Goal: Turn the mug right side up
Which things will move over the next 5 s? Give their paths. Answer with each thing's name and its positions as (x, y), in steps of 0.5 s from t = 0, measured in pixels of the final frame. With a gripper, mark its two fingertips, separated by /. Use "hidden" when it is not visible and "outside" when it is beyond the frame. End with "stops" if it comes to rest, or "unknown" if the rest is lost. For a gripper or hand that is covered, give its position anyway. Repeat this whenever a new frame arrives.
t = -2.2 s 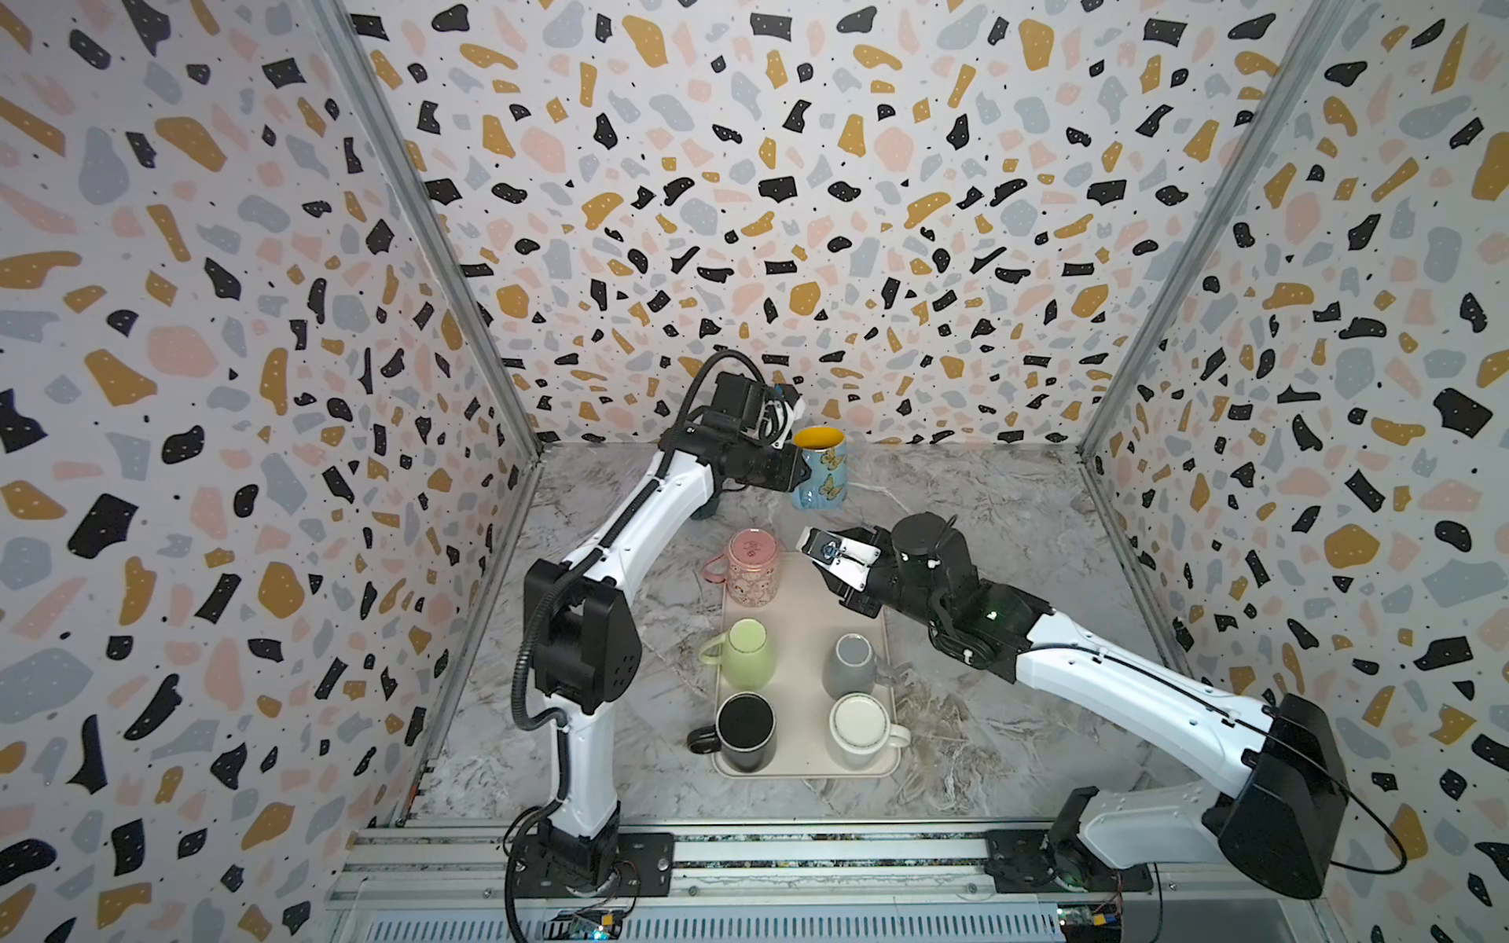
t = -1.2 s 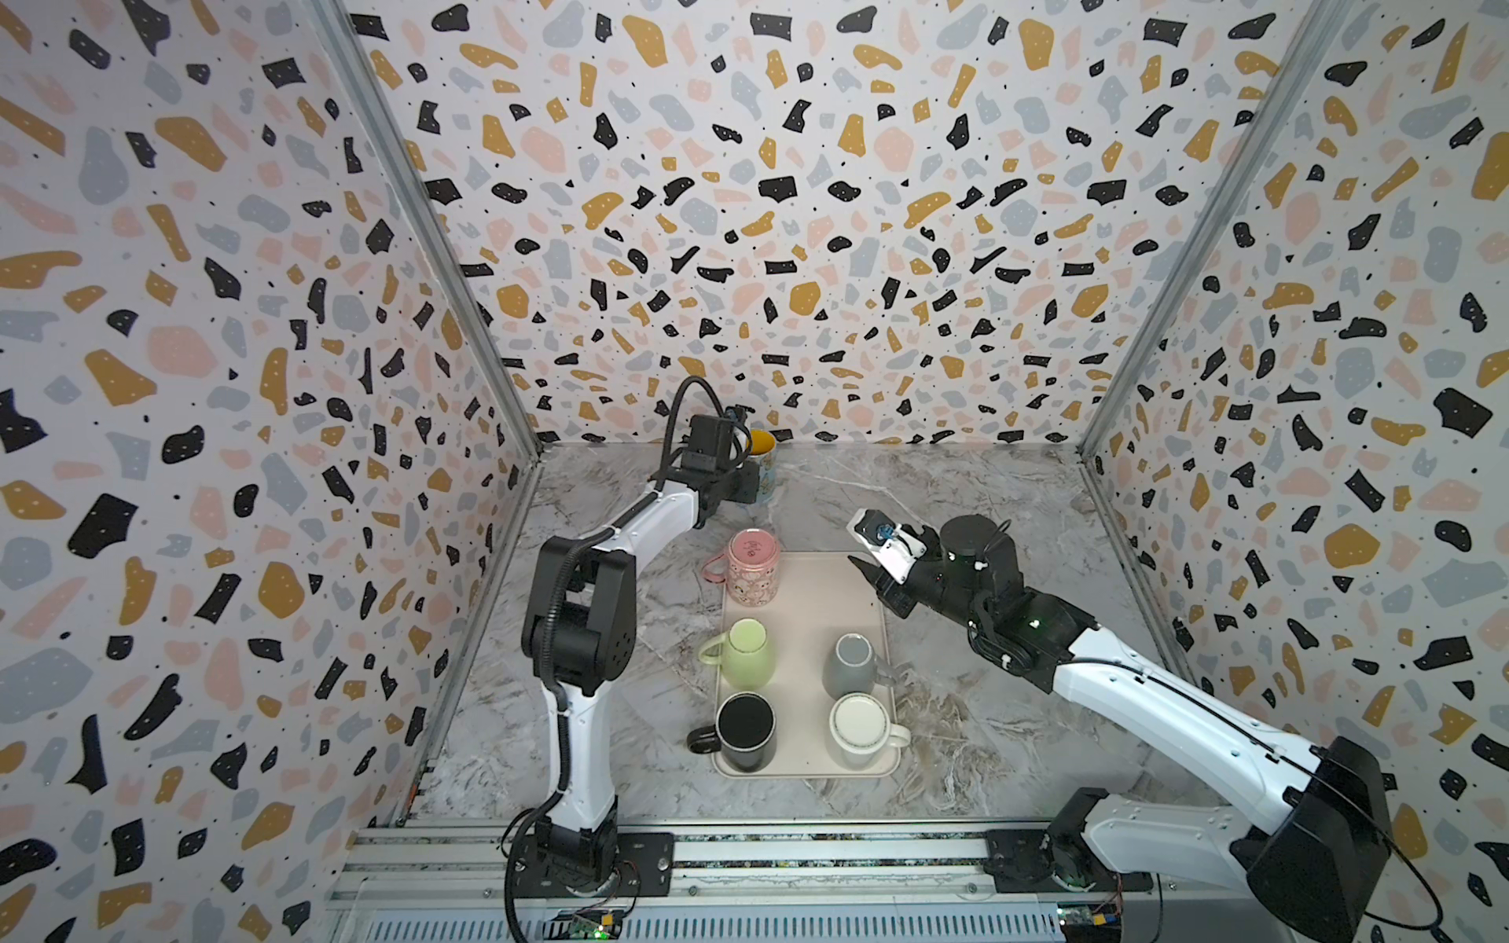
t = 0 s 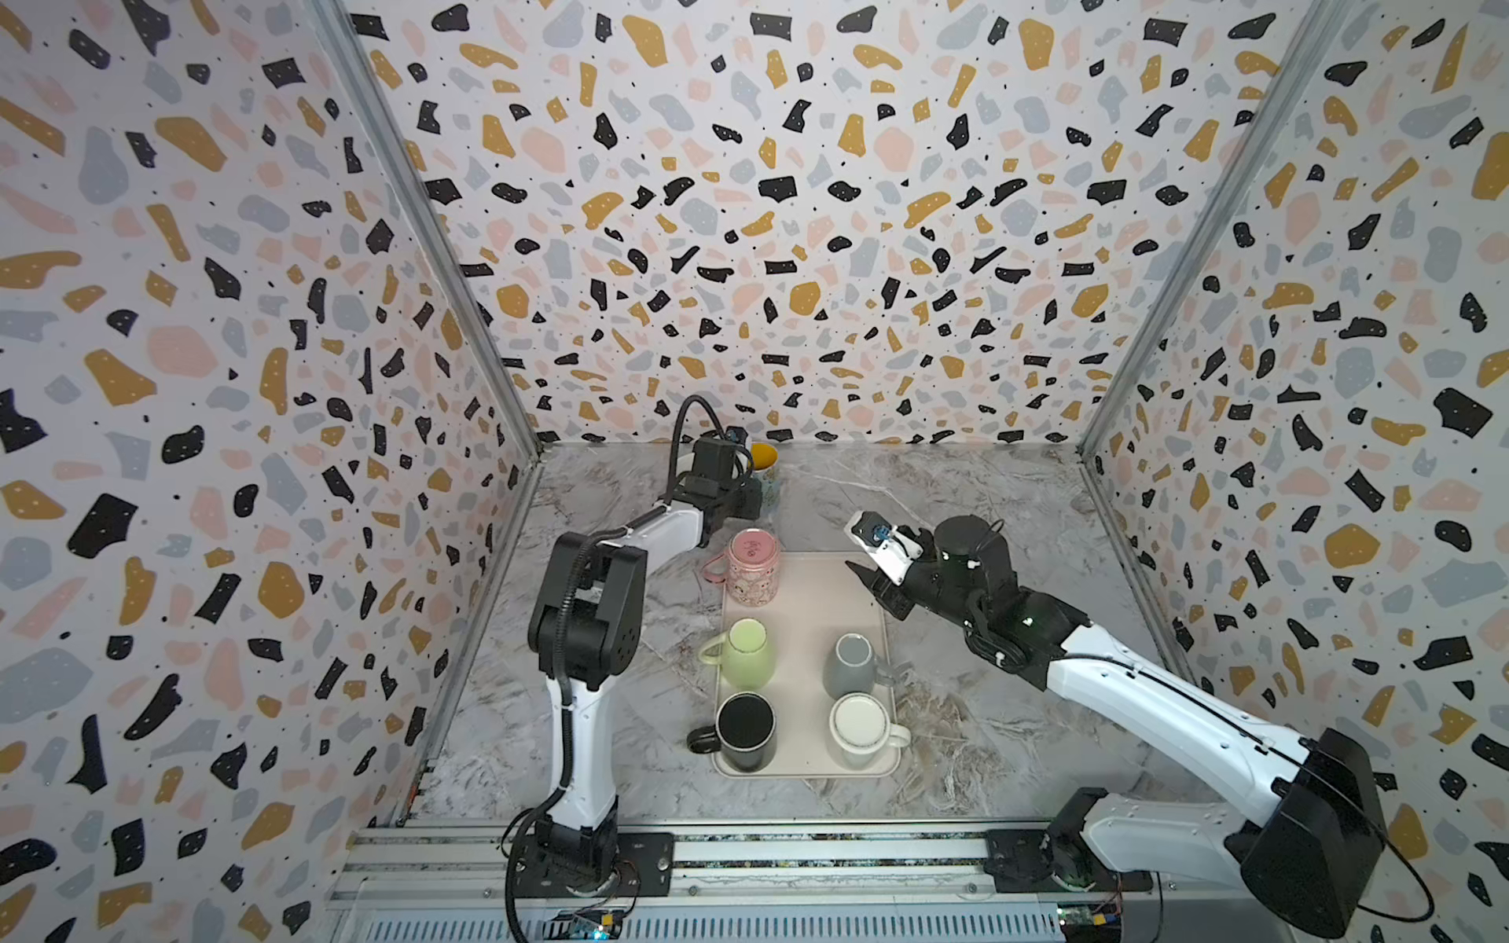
robot's left gripper: (748, 486)/(755, 486) (743, 486)/(757, 487) (732, 468)/(757, 471) (711, 497)/(739, 497) (694, 566)/(714, 546) (699, 558)/(689, 535) (709, 566)/(699, 543) (708, 581)/(700, 559) (717, 567)/(709, 548) (723, 560)/(716, 542) (725, 552)/(722, 546)

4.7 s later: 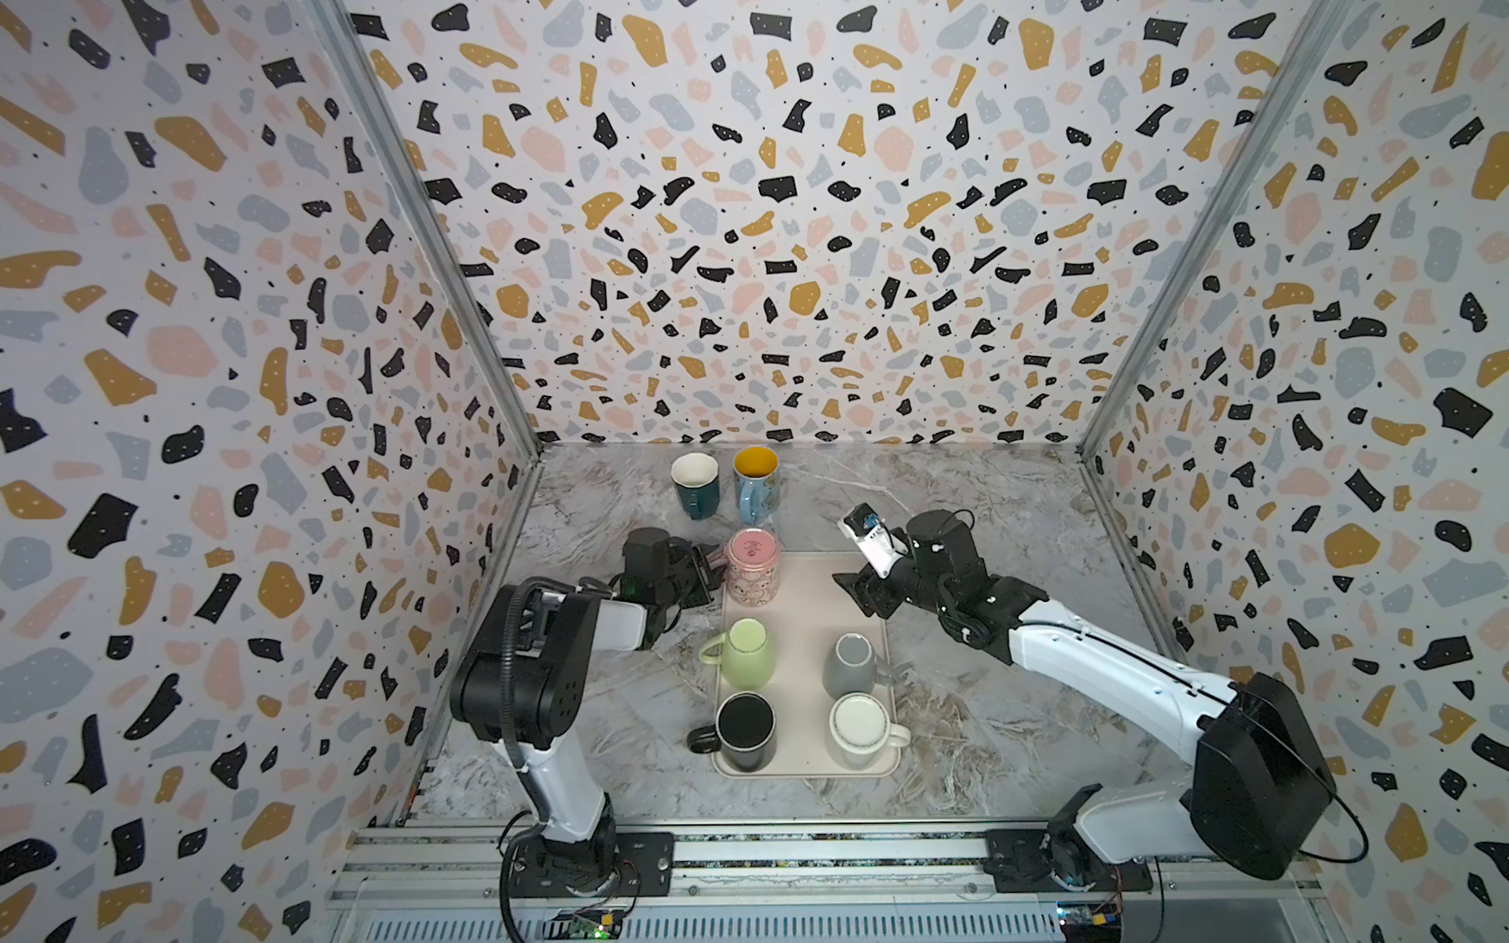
pink patterned mug: (750, 568) (754, 578) (757, 554) (760, 538) (764, 523) (768, 527) (757, 525) (760, 514) (770, 513) (778, 516) (783, 523)
robot's left gripper: (724, 561)/(717, 545) (732, 547)/(731, 545) (735, 528)/(734, 526) (752, 493)/(752, 491) (767, 465)/(767, 464) (795, 485)/(796, 485) (810, 521)/(812, 522) (825, 528)/(826, 529) (832, 530)/(833, 532) (836, 537)/(837, 539) (833, 546)/(834, 547)
robot's right gripper: (836, 576)/(865, 546) (835, 578)/(865, 547) (840, 573)/(870, 542) (849, 562)/(882, 532) (851, 561)/(884, 532) (861, 528)/(895, 503) (850, 489)/(882, 469) (823, 509)/(845, 489) (815, 509)/(833, 489) (805, 520)/(819, 506) (803, 527)/(814, 518)

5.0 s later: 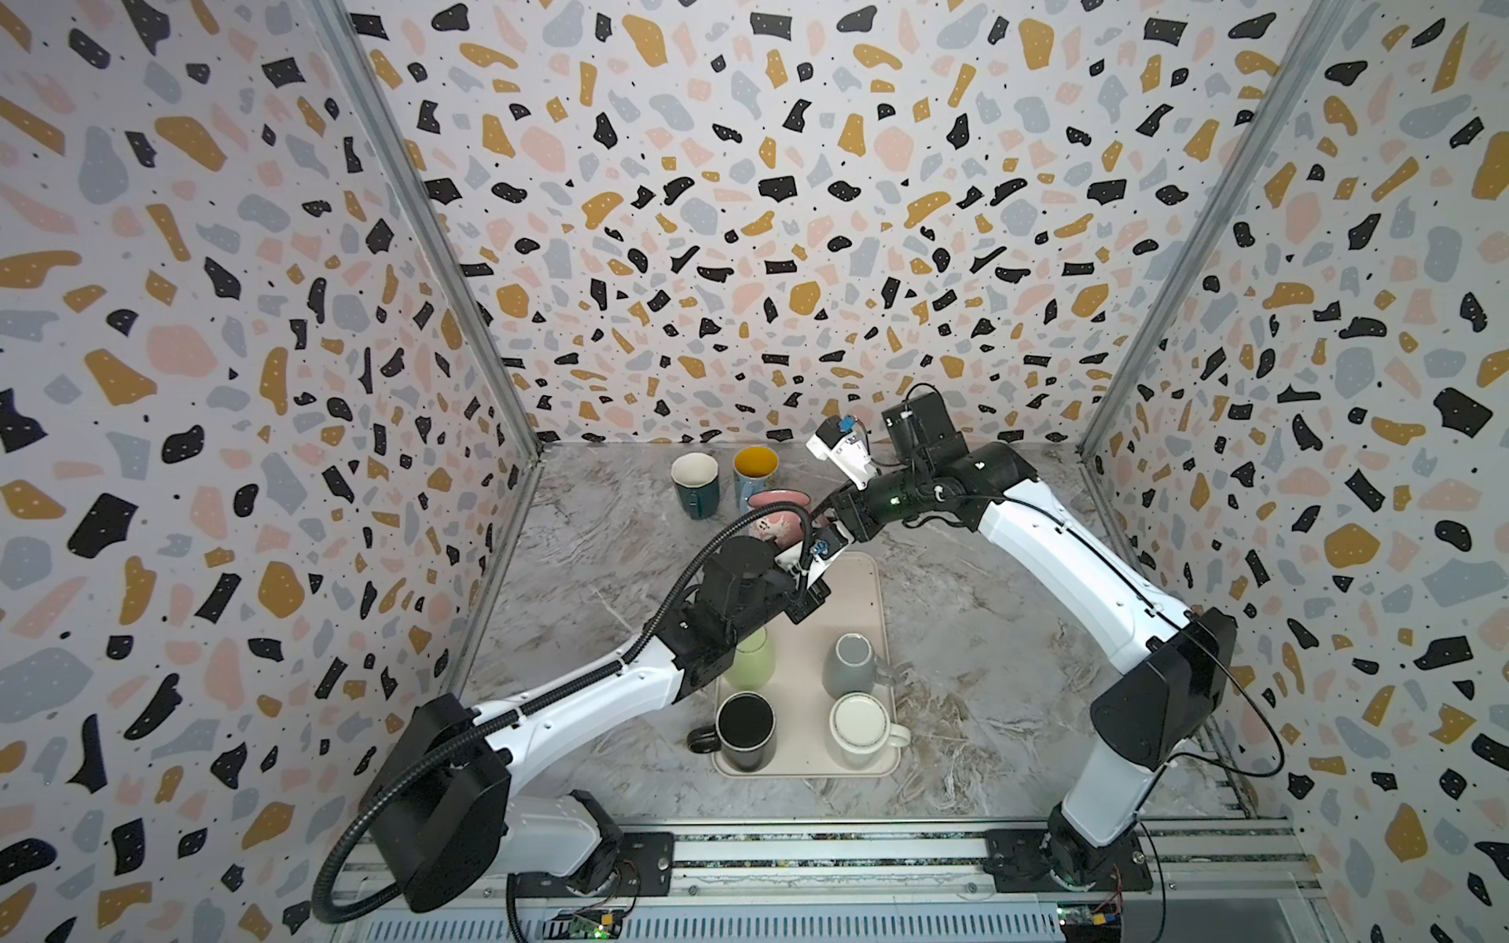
pink patterned mug: (783, 523) (786, 524) (789, 526) (802, 528) (809, 511) (816, 495) stops
robot's left gripper: (833, 546)/(834, 547) (824, 548)/(825, 549) (816, 530)/(826, 540) (796, 495)/(815, 509) (751, 458)/(771, 467) (746, 470)/(763, 476) stops
robot's right gripper: (803, 527)/(814, 518) (802, 530)/(808, 526) (804, 525)/(811, 521) (821, 521)/(828, 517) (835, 505)/(842, 502) (830, 497)/(837, 492) (825, 496)/(833, 492) (825, 497)/(833, 493) (825, 498)/(833, 494) (822, 499)/(833, 493) (821, 510)/(845, 498)

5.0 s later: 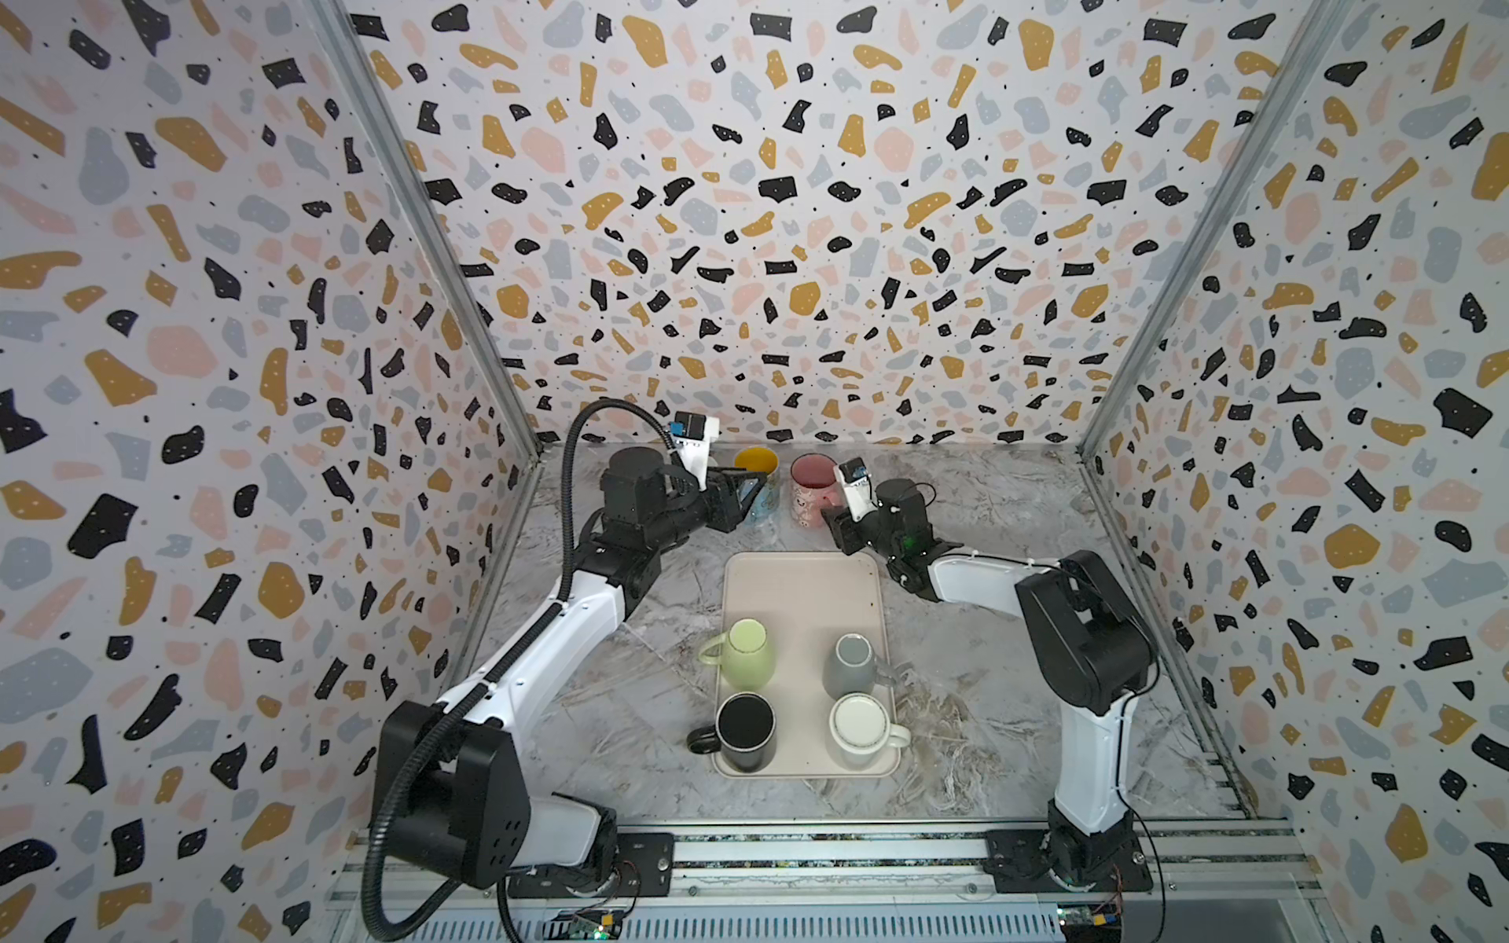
robot's left gripper: (746, 473)/(763, 477) (710, 460)/(730, 461) (694, 466)/(716, 464) (688, 472)/(710, 467) stops
robot's right gripper: (821, 510)/(845, 498) (855, 510)/(890, 510) (873, 628)/(900, 657) (881, 652)/(901, 696) (890, 646)/(899, 695) (886, 636)/(892, 684) (881, 636)/(884, 669) (872, 625)/(874, 652) (862, 630)/(863, 655) (855, 636)/(856, 656) (847, 637)/(848, 644)

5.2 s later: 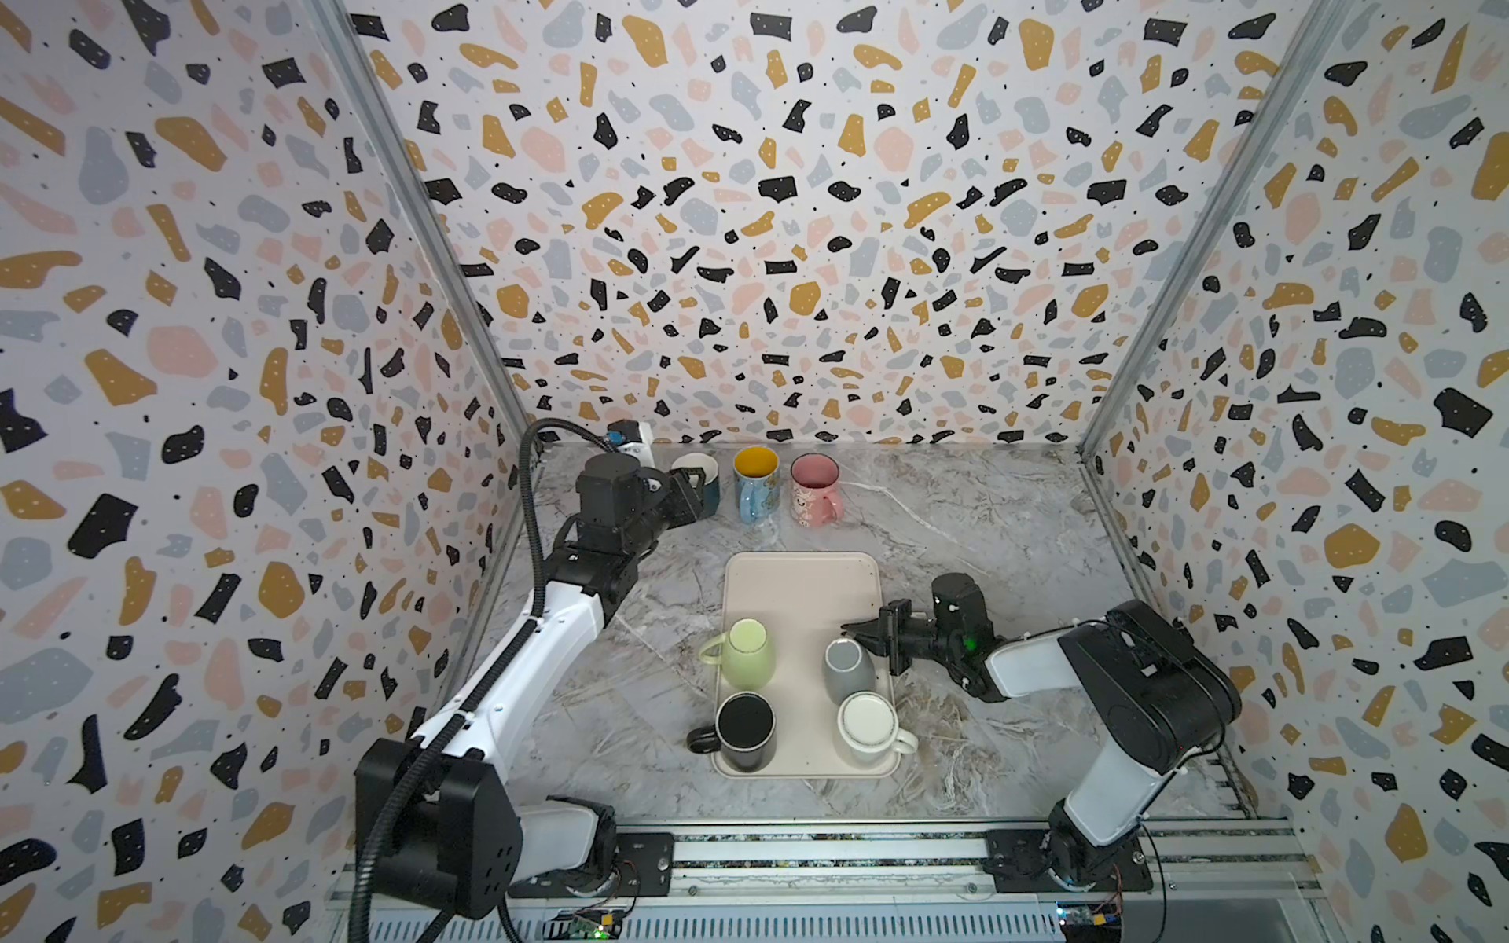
gray mug: (849, 670) (839, 653) (828, 614) (827, 570) (820, 554) (835, 540) stops
robot's left gripper: (680, 478)/(702, 472) (679, 478)/(701, 472) (678, 472)/(699, 466) (689, 461)/(710, 457) (745, 462)/(763, 465) (778, 523)/(797, 531) (784, 531)/(806, 541) (790, 527)/(813, 538) (797, 529)/(819, 538) (802, 528)/(821, 535) (816, 533)/(819, 534)
robot's right gripper: (843, 630)/(843, 633) (832, 611)/(832, 614) (816, 566)/(816, 569) (809, 532)/(810, 533) (783, 560)/(785, 558) (801, 560)/(803, 556) stops

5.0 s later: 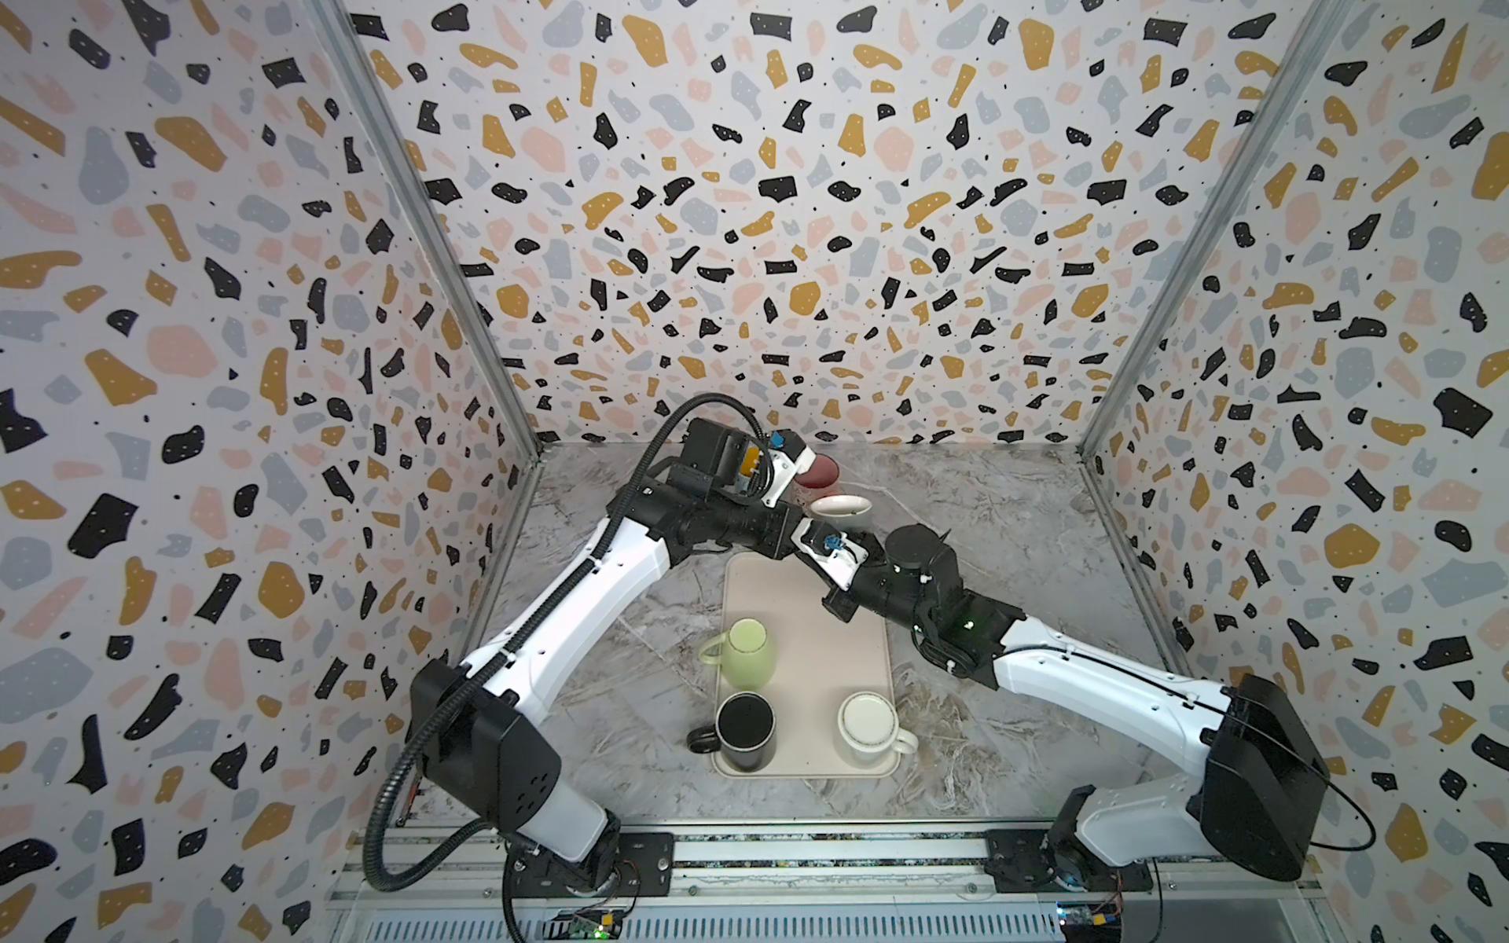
gray mug: (837, 530) (837, 528) (820, 519) (776, 516) (706, 540) (686, 537) (682, 542) stops
robot's left gripper: (816, 533)/(819, 534) (816, 531)/(820, 533) (810, 522)/(814, 523) (763, 500)/(767, 500) (695, 546)/(701, 546) (682, 556)/(687, 555) (680, 548)/(685, 547) (681, 558)/(686, 557) (684, 560)/(690, 559) (682, 569)/(695, 567) (670, 564)/(697, 562)
robot's right gripper: (796, 552)/(798, 549) (798, 549)/(800, 546) (793, 554)/(805, 535) (822, 537)/(839, 516) (835, 542)/(853, 522) (838, 541)/(855, 522) (839, 541)/(856, 522) stops

